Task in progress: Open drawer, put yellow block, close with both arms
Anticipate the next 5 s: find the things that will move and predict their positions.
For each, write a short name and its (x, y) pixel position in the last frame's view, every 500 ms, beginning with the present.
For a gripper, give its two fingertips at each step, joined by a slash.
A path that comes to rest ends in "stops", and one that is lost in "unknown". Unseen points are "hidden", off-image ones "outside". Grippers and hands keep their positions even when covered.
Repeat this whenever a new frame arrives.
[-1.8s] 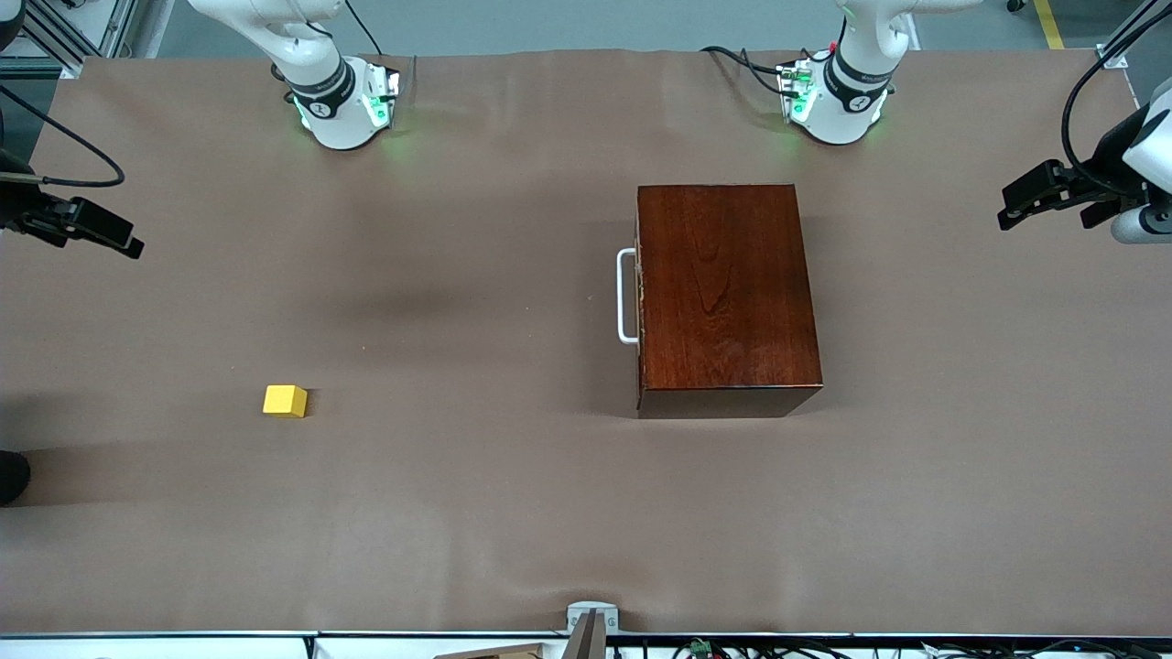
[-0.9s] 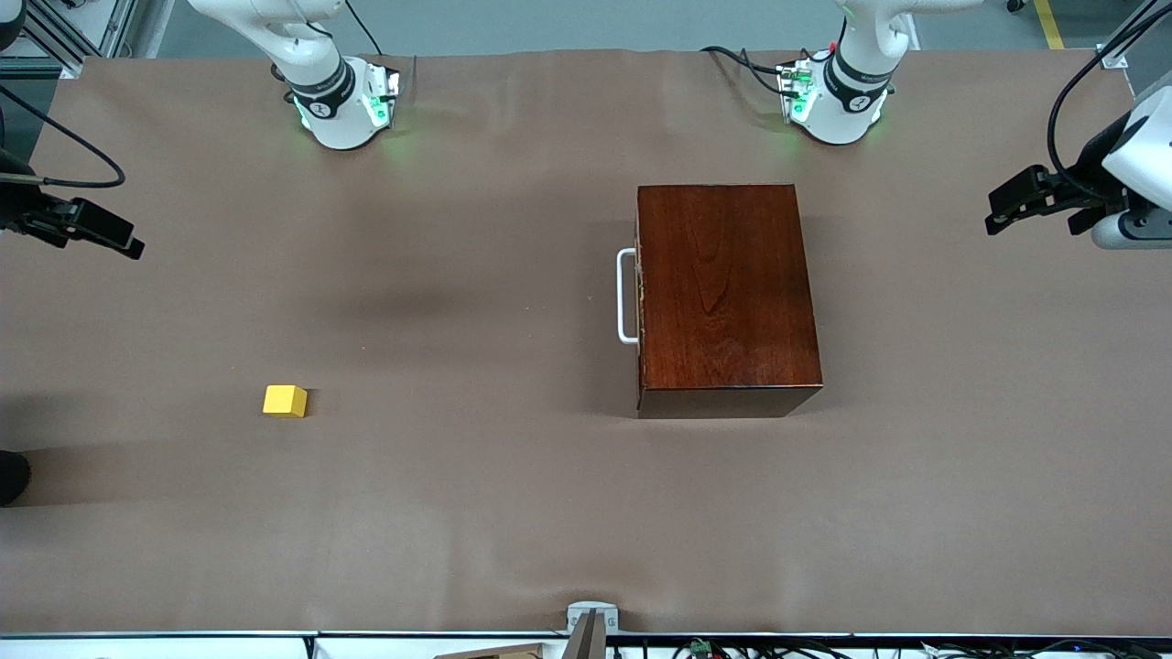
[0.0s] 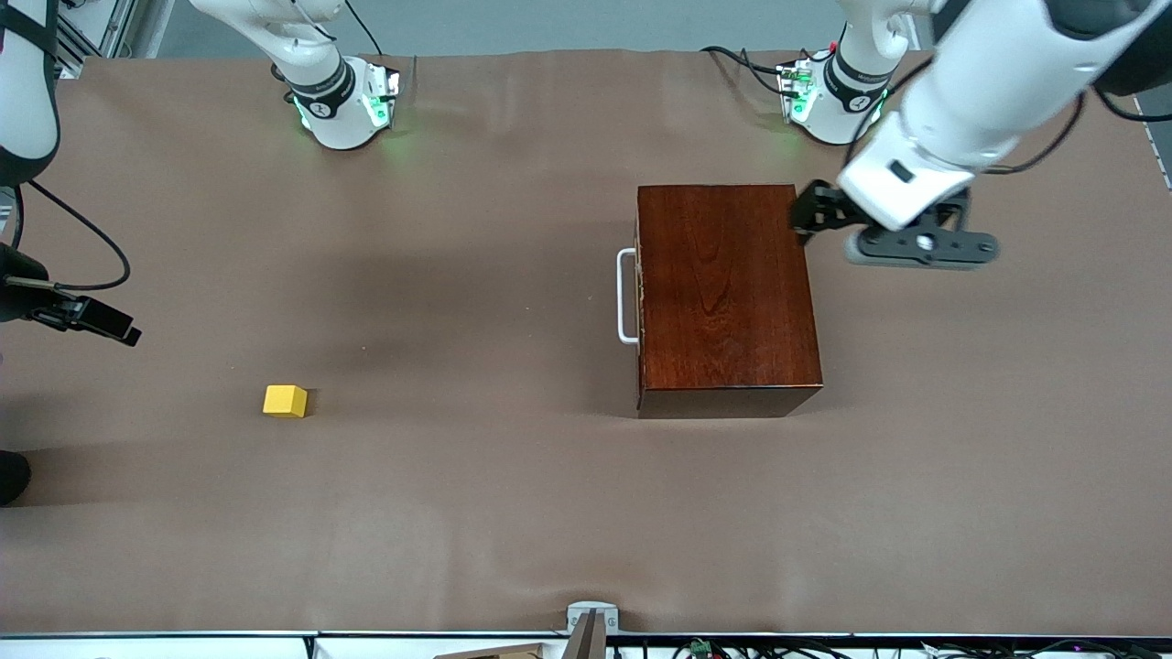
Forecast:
yellow block: (286, 401) (286, 401) (286, 401) (286, 401) (286, 401) (286, 402) (284, 411) (273, 429) (254, 442) (235, 455) (217, 461)
wooden drawer with white handle: (718, 298) (718, 298) (718, 298) (718, 298) (718, 298) (718, 298) (716, 298) (709, 298) (699, 298) (688, 298) (678, 298)
robot's left gripper: (802, 240)/(876, 244) (662, 213)/(732, 219) (560, 238)/(620, 237) (554, 271)/(609, 270) (566, 287)/(618, 285) (573, 295)/(623, 292) (570, 297)/(620, 292) (562, 300)/(613, 297) (555, 305)/(605, 302) (541, 302)/(592, 301) (529, 302)/(580, 300)
robot's right gripper: (71, 325)/(134, 339) (129, 344)/(189, 354) (184, 368)/(240, 375) (238, 387)/(287, 392) (254, 399)/(302, 403) (266, 396)/(307, 399) (276, 405)/(303, 407) (260, 429)/(291, 425) (233, 454)/(267, 443) (212, 469)/(247, 451) (191, 467)/(227, 445)

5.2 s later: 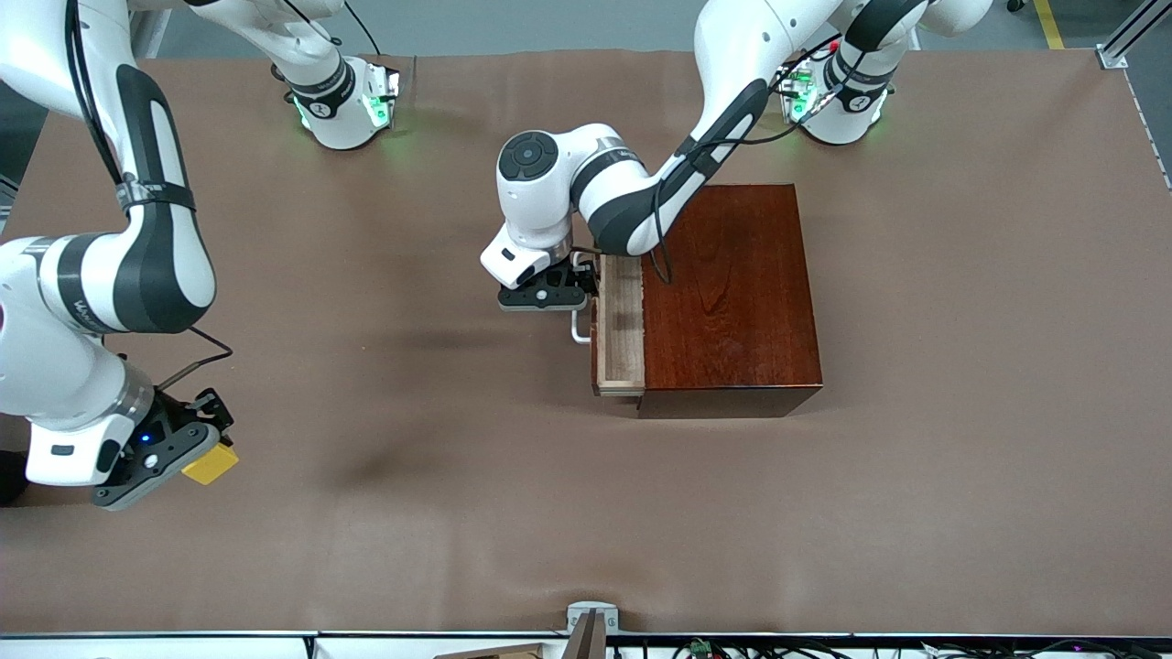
yellow block: (209, 459) (209, 463) (209, 461) (213, 461) (217, 461) (229, 461) (235, 460) (242, 459) (282, 444) (360, 410) (447, 373)
wooden drawer with white handle: (674, 298) (668, 298) (665, 298) (662, 298) (657, 298) (637, 298) (624, 298) stops
robot's left gripper: (525, 301)/(576, 300) (521, 298)/(572, 298) (518, 291)/(568, 296) (516, 291)/(567, 295) (510, 292)/(561, 295) (489, 291)/(540, 296) (472, 286)/(524, 291) (475, 282)/(528, 286) (500, 270)/(557, 266) (642, 242)/(710, 234) (836, 244)/(907, 238)
robot's right gripper: (189, 467)/(224, 442) (188, 476)/(220, 445) (186, 478)/(214, 445) (180, 480)/(206, 445) (195, 481)/(218, 445) (207, 482)/(226, 445) (215, 482)/(232, 444) (219, 481)/(236, 444) (264, 470)/(279, 433) (334, 434)/(343, 397) (442, 392)/(444, 356)

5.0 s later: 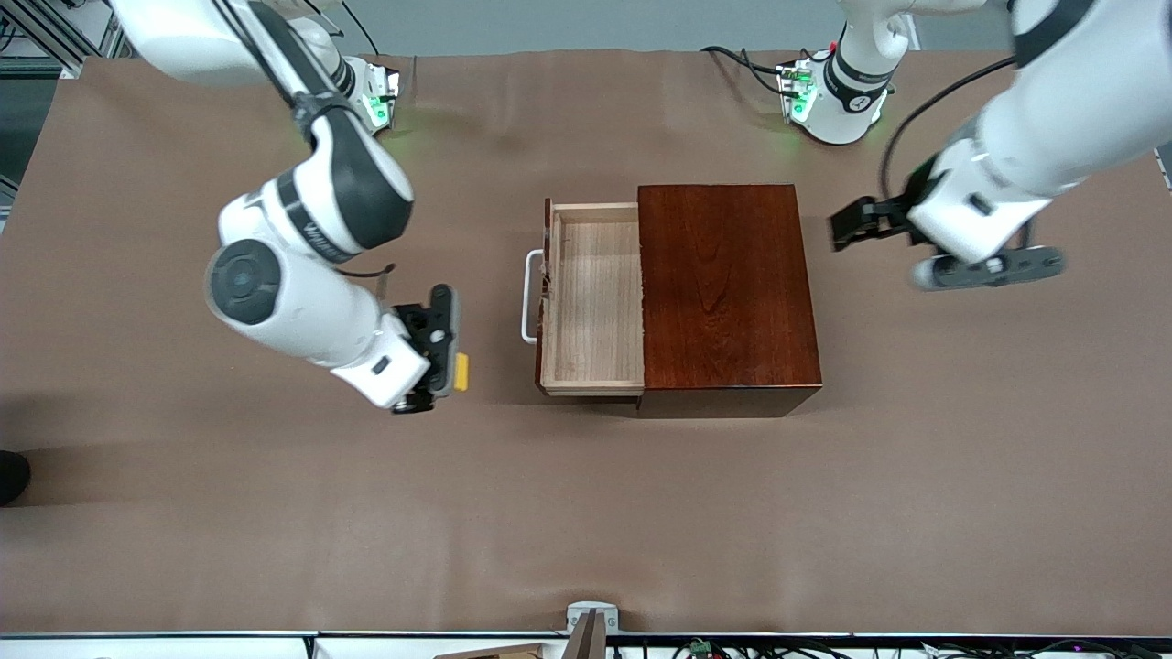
yellow block: (451, 372) (533, 331) (590, 307) (603, 304) (597, 300) stops
robot's left gripper: (840, 244)/(911, 237) (923, 252)/(997, 245) (963, 264)/(1038, 259) (978, 269)/(1053, 267) (971, 270)/(1047, 268) (974, 270)/(1049, 268) (965, 269)/(1040, 268) (832, 232)/(906, 249) (660, 143)/(719, 181) (528, 169)/(560, 221) (509, 254)/(521, 305)
robot's right gripper: (444, 390)/(446, 355) (525, 344)/(527, 309) (583, 320)/(582, 289) (602, 316)/(601, 287) (590, 314)/(590, 285) (591, 324)/(591, 276) (526, 305)/(560, 260) (290, 341)/(355, 308) (131, 301)/(202, 283) (164, 259)/(233, 254) (160, 257)/(228, 254)

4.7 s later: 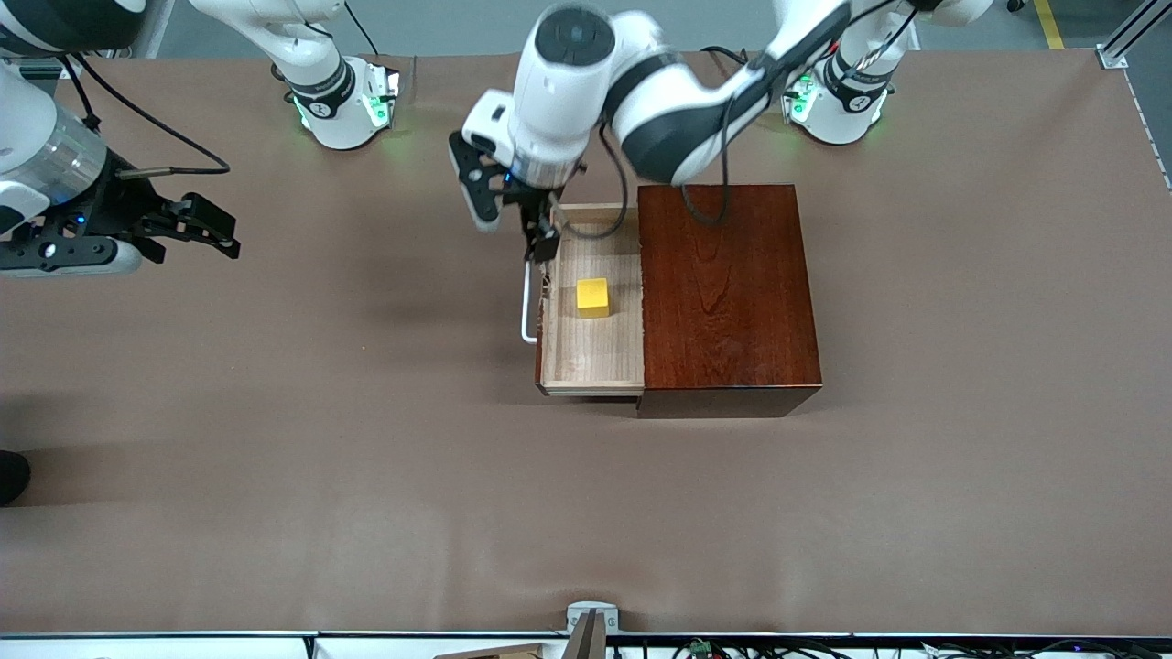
wooden drawer with white handle: (621, 298) (621, 298) (629, 298) (637, 298) (649, 298) (678, 298) (706, 298) (718, 298) stops
robot's left gripper: (508, 205)/(529, 257) (516, 275)/(522, 323) (522, 279)/(526, 325) (534, 274)/(538, 321) (556, 264)/(560, 313) (600, 259)/(603, 309) (630, 257)/(635, 307) (627, 260)/(633, 310) (614, 285)/(633, 335) (770, 286)/(834, 330) (965, 291)/(1049, 317)
robot's right gripper: (167, 257)/(235, 252) (159, 257)/(228, 253) (156, 256)/(225, 253) (143, 256)/(212, 253) (116, 251)/(185, 249) (110, 244)/(180, 241) (104, 235)/(176, 232) (86, 234)/(160, 233) stops

